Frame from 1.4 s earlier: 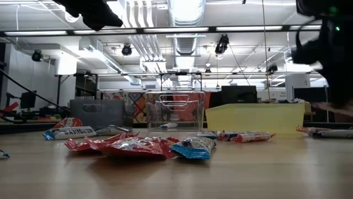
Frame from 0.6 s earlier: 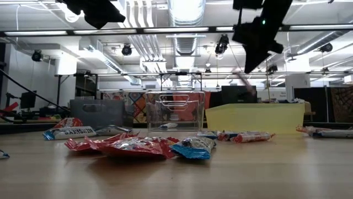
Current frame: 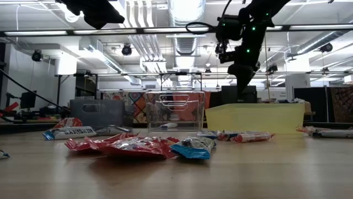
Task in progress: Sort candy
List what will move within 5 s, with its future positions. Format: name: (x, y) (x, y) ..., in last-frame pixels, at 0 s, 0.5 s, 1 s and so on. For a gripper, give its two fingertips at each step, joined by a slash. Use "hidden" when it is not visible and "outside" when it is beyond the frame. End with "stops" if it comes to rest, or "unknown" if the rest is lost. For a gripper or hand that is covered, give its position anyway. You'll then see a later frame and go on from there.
red candy packet: (101, 143) (101, 143) (101, 143) (101, 143) (103, 143) (107, 141) (102, 132) (104, 107) (106, 82) (103, 95) (100, 107)
robot's left gripper: (121, 20)/(118, 16) (122, 30)/(118, 26) (110, 47)/(103, 40) (120, 88)/(104, 80) (119, 140)/(104, 140) (111, 147)/(105, 147) (107, 110)/(107, 110) (111, 54)/(111, 54) (101, 81)/(101, 81) (100, 100)/(100, 100) (98, 101)/(99, 102)
robot's right gripper: (238, 93)/(238, 93) (232, 83)/(232, 83) (230, 62)/(230, 63) (238, 50)/(238, 51) (245, 54)/(245, 54) (241, 70)/(240, 70) (240, 82)/(240, 83) (239, 81)/(238, 81) (234, 79)/(234, 79) stops

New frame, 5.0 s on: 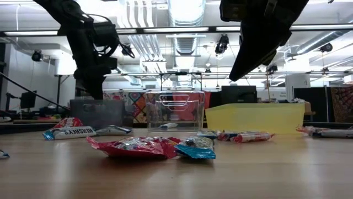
red candy packet: (100, 107) (100, 114) (101, 121) (101, 124) stops
white and blue candy bar: (336, 134) (336, 134) (336, 134) (336, 134) (336, 134) (335, 133) (329, 126) (293, 89) (222, 49) (179, 64) (179, 87)
robot's left gripper: (98, 101)/(99, 102) (109, 83)/(111, 81) (127, 38)/(126, 34) (127, 30)/(125, 26) (127, 30)/(125, 26) (127, 30)/(125, 26) (127, 30)/(125, 26) (125, 29)/(123, 24) (114, 41)/(111, 36) (101, 50)/(98, 44) (97, 53)/(94, 47)
robot's right gripper: (232, 79)/(232, 79) (248, 78)/(248, 78) (283, 89)/(283, 89) (324, 98)/(324, 97) outside outside/(351, 137) (350, 140)/(349, 140) (303, 91)/(303, 92) (217, 47)/(217, 48) (177, 70)/(178, 70) (176, 94)/(177, 94)

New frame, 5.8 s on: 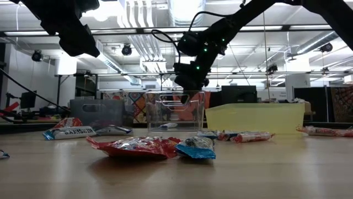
white and blue candy bar: (184, 102) (183, 124) stops
red KitKat packet: (67, 125) (67, 125) (67, 125) (67, 125) (67, 125) (65, 126) (62, 126) (60, 127) (72, 98) (98, 62) (98, 88)
robot's left gripper: (96, 54)/(93, 47) (97, 53)/(93, 47) (96, 56)/(92, 50) (73, 90)/(72, 86) (58, 110)/(59, 110) (63, 115)/(68, 118) (58, 126)/(61, 130) (53, 128)/(53, 128) (68, 93)/(68, 93) (95, 60)/(95, 60) (97, 92)/(97, 92)
robot's right gripper: (183, 101)/(184, 101) (182, 102)/(185, 101) (179, 84)/(182, 84) (184, 43)/(185, 45) (184, 34)/(184, 37) (184, 34)/(184, 37) (184, 34)/(184, 37) (185, 36)/(185, 39) (185, 37)/(186, 40) (186, 39)/(186, 41) (189, 45)/(189, 48)

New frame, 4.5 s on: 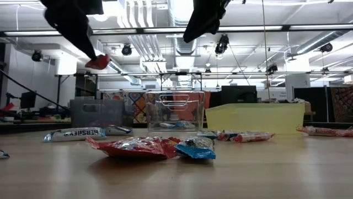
red KitKat packet: (98, 62) (98, 88) (97, 111) (96, 122) stops
Smarties candy roll: (253, 137) (253, 137) (253, 137) (253, 137) (253, 137) (253, 137) (253, 137) (253, 137) (255, 138) (257, 138) (244, 107)
robot's left gripper: (95, 60)/(95, 60) (97, 92)/(97, 92) (97, 104)/(97, 104) (101, 111)/(101, 111) (97, 116)/(97, 116) (107, 97)/(107, 97) (122, 45)/(122, 45) (117, 16)/(117, 16) (116, 18)/(116, 18) (116, 24)/(116, 24) (116, 24)/(116, 24)
robot's right gripper: (186, 39)/(186, 41) (189, 45)/(189, 48) (196, 57)/(196, 59) (198, 62)/(198, 63) (198, 62)/(198, 63) (206, 64)/(207, 66) (244, 76)/(240, 78) (255, 109)/(250, 108) (260, 140)/(255, 137) (261, 139)/(260, 139) (249, 108)/(248, 108)

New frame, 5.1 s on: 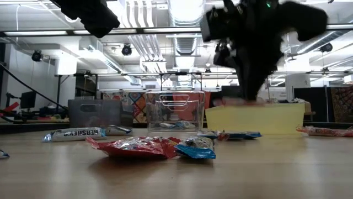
Smarties candy roll: (242, 102) (235, 76) hidden hidden hidden hidden hidden hidden hidden hidden hidden
robot's right gripper: (246, 100)/(246, 100) (233, 73)/(233, 73) (239, 111)/(239, 111) (233, 126)/(233, 126) (226, 126)/(226, 126) (227, 126)/(226, 125) (238, 117)/(238, 116) (242, 121)/(242, 121) (243, 124)/(243, 124) (237, 126)/(237, 125) (236, 109)/(236, 109)

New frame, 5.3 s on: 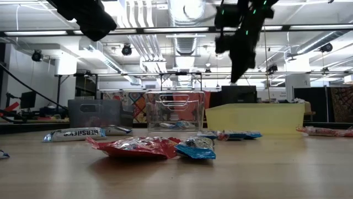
white Hershey's bar: (74, 134) (74, 134) (74, 134) (74, 134) (76, 126) (124, 64) (149, 45) (158, 42) (159, 40) (162, 46) (170, 78)
robot's left gripper: (112, 27)/(112, 27) (74, 81)/(74, 81) (76, 116)/(67, 118) (72, 137)/(62, 141) (69, 131)/(69, 131) (120, 70)/(120, 69) (150, 45)/(150, 45) (157, 44)/(157, 44) (157, 43)/(158, 42) (150, 52)/(152, 51) (130, 36)/(130, 33)
robot's right gripper: (232, 82)/(232, 82) (250, 47)/(250, 48) (259, 58)/(259, 59) (258, 63)/(258, 63) (257, 63)/(257, 63) (201, 42)/(201, 42) (167, 16)/(170, 22) (161, 30)/(165, 36) (162, 33)/(162, 33) (165, 36)/(165, 37) (173, 67)/(173, 67)

